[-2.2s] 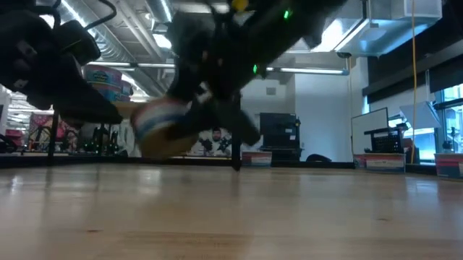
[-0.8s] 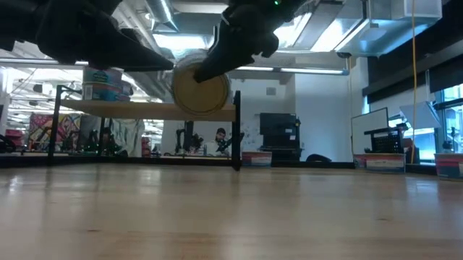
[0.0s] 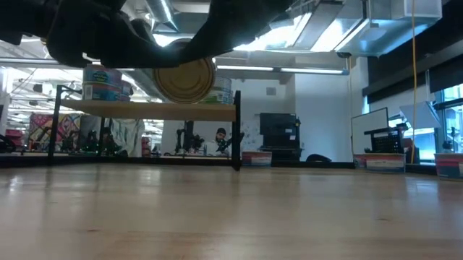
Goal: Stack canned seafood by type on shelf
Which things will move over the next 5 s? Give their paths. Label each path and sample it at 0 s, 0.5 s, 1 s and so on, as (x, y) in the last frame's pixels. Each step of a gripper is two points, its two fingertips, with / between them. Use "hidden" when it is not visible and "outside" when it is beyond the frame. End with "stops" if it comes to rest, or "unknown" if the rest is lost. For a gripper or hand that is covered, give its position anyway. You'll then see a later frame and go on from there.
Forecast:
blue and pink seafood can: (184, 72) (176, 68) (169, 65) (161, 65) (154, 77) (147, 89) (143, 98) stops
robot's left gripper: (184, 62)/(179, 63) (194, 39)/(193, 43) (183, 16)/(186, 21) (161, 61)/(166, 68) (152, 90)/(156, 98) (146, 92)/(150, 102) (144, 95)/(150, 107) (149, 90)/(156, 100) (143, 89)/(150, 100) (154, 84)/(158, 93) (128, 84)/(129, 97)
robot's right gripper: (179, 35)/(181, 40) (305, 4)/(267, 27) (349, 81)/(308, 85) (320, 93)/(292, 96) (304, 95)/(287, 102) (302, 93)/(286, 101) stops

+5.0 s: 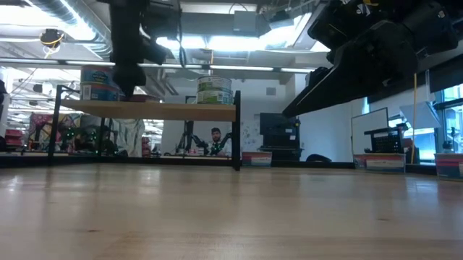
blue and pink seafood can: (257, 159) (257, 159) (257, 159) (257, 159) (257, 159) (257, 159) (257, 159) (258, 159) (266, 160) (269, 161) (256, 163)
robot's left gripper: (128, 84)/(129, 97) (125, 80)/(126, 93) (159, 56)/(162, 60) (132, 37)/(125, 23) (86, 83)/(75, 71) (83, 123)/(77, 118) (87, 122)/(84, 116) stops
robot's right gripper: (301, 91)/(286, 100) (301, 91)/(285, 100) (296, 93)/(285, 100) (292, 95)/(284, 98) (280, 106)/(286, 102) (273, 124)/(286, 122) (266, 122)/(280, 122) (257, 146)/(271, 144) (273, 153)/(284, 150) (277, 157)/(282, 150) (270, 156)/(272, 149)

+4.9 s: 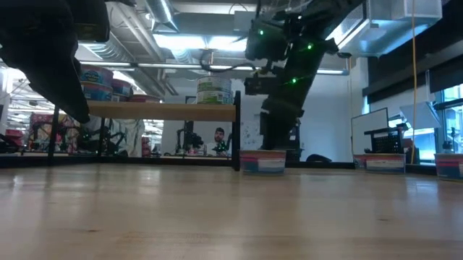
blue and pink seafood can: (263, 162) (228, 164) (216, 164) (215, 164) (215, 164) (210, 163) (205, 163) (202, 161) (200, 159) (199, 158) (197, 154)
robot's left gripper: (88, 121)/(86, 114) (98, 116)/(97, 106) (142, 109)/(146, 96) (194, 118)/(198, 114) (197, 144)/(197, 144) (188, 150)/(188, 150) (177, 158)/(177, 158) (176, 159)/(177, 159) (171, 158)/(171, 158) stops
robot's right gripper: (275, 157)/(277, 149) (235, 137)/(239, 137) (215, 111)/(218, 116) (269, 102)/(258, 107) (269, 108)/(259, 114) (269, 108)/(258, 114) (265, 103)/(253, 107) (249, 134)/(230, 108) (232, 157)/(211, 120) (223, 169)/(202, 127) (216, 165)/(204, 140)

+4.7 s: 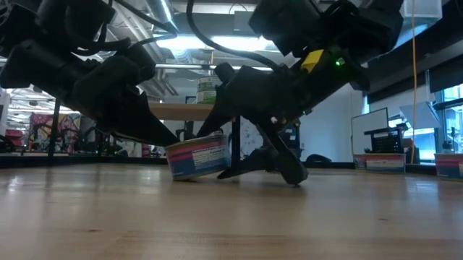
blue and pink seafood can: (198, 157) (197, 151) (211, 130) (215, 111) (208, 101) (205, 99) (199, 80) (186, 52) (162, 50) (148, 71) (146, 81)
robot's left gripper: (171, 157)/(171, 157) (172, 149)/(173, 149) (175, 96)/(175, 95) (183, 96)/(177, 93) (191, 92)/(183, 95) (203, 86)/(197, 93) (201, 76)/(198, 80) (184, 37)/(185, 43) (164, 42)/(167, 50) (150, 63)/(152, 71) (148, 75)/(150, 82)
robot's right gripper: (220, 170)/(199, 131) (216, 161)/(205, 138) (231, 131)/(223, 114) (232, 109)/(227, 99) (219, 93)/(218, 85) (216, 89)/(215, 84) (264, 69)/(254, 64) (331, 123)/(312, 114) (327, 125)/(310, 118) (324, 120)/(307, 114) (323, 119)/(307, 113)

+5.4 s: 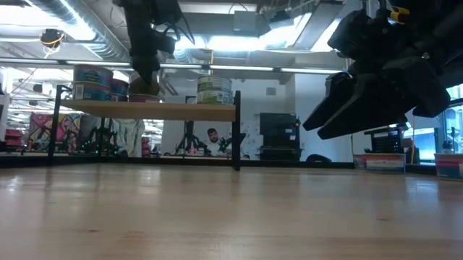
blue and pink seafood can: (386, 163) (386, 163) (386, 163) (386, 163) (386, 163) (386, 163) (386, 163) (386, 163) (372, 163) (349, 164) (319, 165)
robot's left gripper: (148, 78)/(149, 85) (146, 79)/(149, 86) (149, 82)/(151, 89) (161, 73)/(164, 78) (173, 57)/(173, 54) (163, 89)/(156, 82) (152, 120)/(149, 111) (155, 116)/(156, 110) stops
robot's right gripper: (323, 119)/(307, 114) (322, 119)/(307, 113) (322, 119)/(306, 113) (321, 117)/(306, 112) (322, 117)/(306, 112) (330, 105)/(327, 100) (342, 131)/(355, 124) (378, 144)/(379, 143) (369, 151)/(370, 150) (342, 145)/(342, 145) (314, 154)/(314, 154)

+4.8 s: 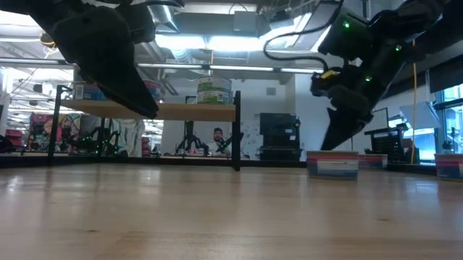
blue and pink seafood can: (333, 165) (297, 165) (279, 165) (267, 165) (267, 165) (266, 165) (263, 163) (260, 162) (260, 162) (259, 162) (253, 157)
robot's left gripper: (156, 116)/(156, 111) (158, 116)/(161, 110) (202, 116)/(209, 109) (228, 109)/(234, 101) (249, 126)/(252, 123) (249, 146)/(250, 146) (238, 158)/(238, 158) (233, 160)/(233, 159) stops
robot's right gripper: (330, 151)/(330, 151) (293, 150)/(293, 150) (256, 141)/(256, 141) (280, 86)/(279, 86) (289, 84)/(289, 85) (295, 86)/(291, 90) (316, 89)/(296, 91) (299, 129)/(277, 114) (299, 164)/(264, 129) (286, 178)/(256, 138) (276, 173)/(256, 146)

